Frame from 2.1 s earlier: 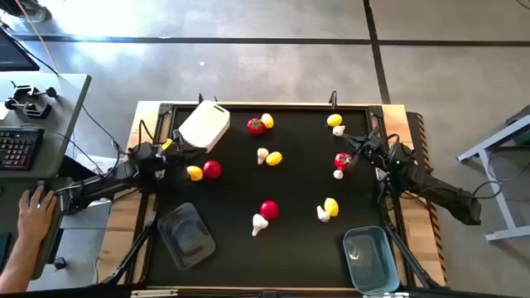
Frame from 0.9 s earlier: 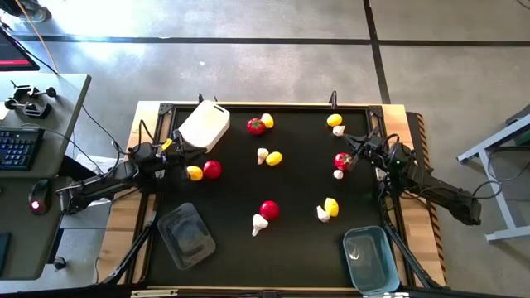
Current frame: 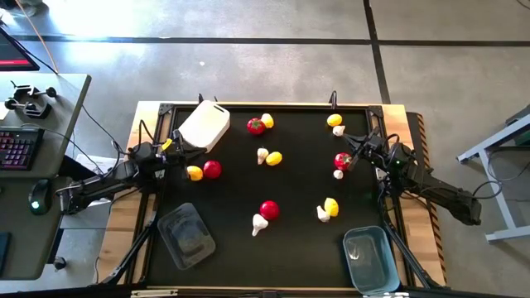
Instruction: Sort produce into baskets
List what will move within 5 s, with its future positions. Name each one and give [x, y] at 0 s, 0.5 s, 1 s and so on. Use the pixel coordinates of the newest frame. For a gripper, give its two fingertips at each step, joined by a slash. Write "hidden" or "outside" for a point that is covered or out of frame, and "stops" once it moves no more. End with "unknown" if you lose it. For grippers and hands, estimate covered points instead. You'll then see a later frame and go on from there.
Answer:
left gripper: [206, 149]/[206, 151] [206, 149]/[206, 151] [205, 148]/[205, 150] [206, 149]/[206, 151] [216, 153]/[216, 155] [222, 150]/[222, 152] [229, 155]/[228, 158] [241, 164]/[238, 169] [248, 160]/[246, 164] [245, 143]/[242, 148] [254, 144]/[250, 151]

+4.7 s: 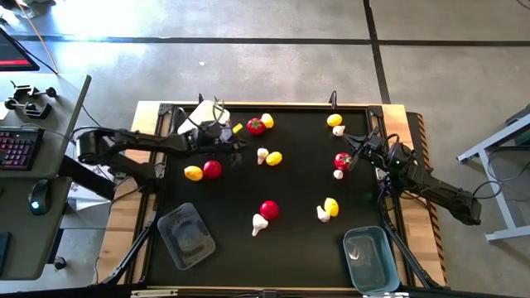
white garlic bulb: [263, 155] [263, 155] [263, 155] [261, 154] [258, 152] [245, 168] [210, 204] hidden hidden hidden hidden
left gripper: [250, 142]/[247, 148] [257, 144]/[251, 153] [263, 147]/[256, 157] [264, 150]/[256, 157] [261, 149]/[254, 155] [247, 163]/[240, 171] [212, 199]/[204, 206] [189, 220]/[180, 222] [183, 224]/[172, 222] [186, 223]/[170, 220] [187, 220]/[170, 218]

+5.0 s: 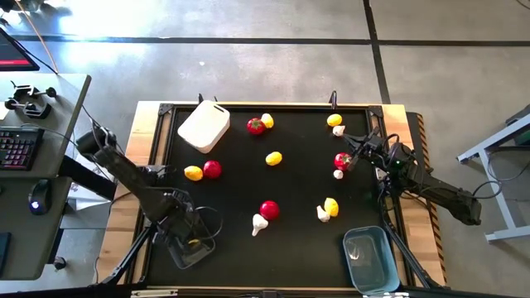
left gripper: [187, 220]/[170, 218] [216, 199]/[204, 203] [243, 179]/[238, 185] [257, 159]/[256, 163] [257, 145]/[256, 148] [256, 142]/[256, 144] [255, 139]/[255, 140] [255, 140]/[255, 142] [255, 143]/[255, 146] stops
right gripper: [343, 136]/[344, 134] [343, 136]/[344, 134] [343, 136]/[344, 134] [342, 135]/[344, 133] [341, 136]/[343, 133] [337, 139]/[342, 133] [334, 143]/[342, 134] [336, 150]/[341, 138] [342, 159]/[340, 145] [346, 163]/[338, 150] [348, 164]/[337, 153]

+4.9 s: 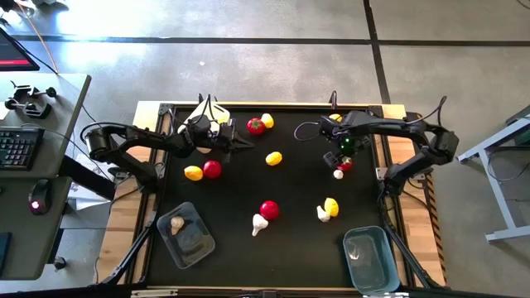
red tomato: [343, 161] [341, 162] [339, 163] [337, 163] [335, 163] [335, 164] [334, 163] [310, 157] [278, 142] [262, 123] [258, 108]
left gripper: [255, 145]/[255, 147] [255, 145]/[255, 148] [255, 145]/[255, 148] [255, 146]/[255, 148] [255, 146]/[255, 148] [255, 146]/[255, 148] [255, 146]/[255, 148] [253, 141]/[253, 143] [250, 138]/[250, 140] [243, 130]/[245, 132] [237, 116]/[240, 123]
right gripper: [349, 164]/[337, 153] [346, 164]/[335, 154] [344, 165]/[332, 154] [341, 166]/[330, 155] [341, 168]/[330, 157] [340, 169]/[330, 158] [339, 168]/[329, 158] [311, 162]/[309, 150] [276, 146]/[281, 135] [261, 127]/[267, 116] [258, 112]/[264, 102]

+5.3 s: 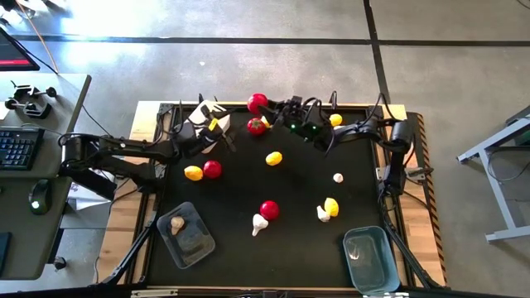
red tomato: [258, 104] [250, 101] [249, 100] [249, 101] [249, 103] [249, 103] [247, 104] [239, 106] [227, 110] [216, 113] [212, 115]
left gripper: [235, 108]/[241, 120] [233, 103]/[242, 118] [237, 99]/[249, 115] [239, 98]/[250, 114] [240, 97]/[251, 113] [241, 99]/[250, 112] [241, 100]/[248, 111] [234, 102]/[242, 113] [223, 106]/[232, 115] [213, 109]/[222, 118] [209, 111]/[218, 120]
right gripper: [258, 108]/[264, 99] [250, 103]/[258, 96] [248, 103]/[257, 95] [247, 104]/[256, 97] [247, 105]/[255, 98] stops

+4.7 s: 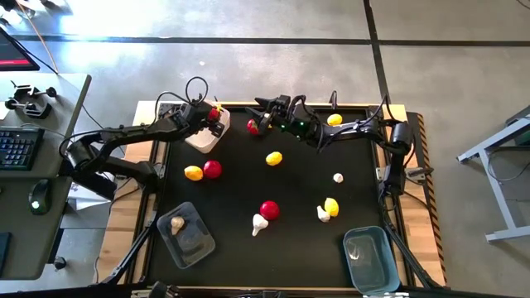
red tomato: [211, 114] [213, 115] [214, 115] hidden hidden hidden hidden [205, 125] stops
left gripper: [209, 111]/[218, 119] [209, 111]/[219, 120] [209, 110]/[221, 121] [208, 108]/[224, 122] [225, 112]/[231, 118] [233, 117]/[235, 122] [238, 123]/[239, 127] [243, 129]/[243, 132] stops
right gripper: [245, 108]/[254, 99] [245, 108]/[254, 99] [245, 110]/[254, 101] [244, 114]/[253, 103] [268, 123]/[272, 114] [289, 125]/[292, 115] [310, 125]/[312, 113] [331, 125]/[333, 112] [335, 125]/[333, 114] [334, 125]/[333, 115] [331, 123]/[331, 113]

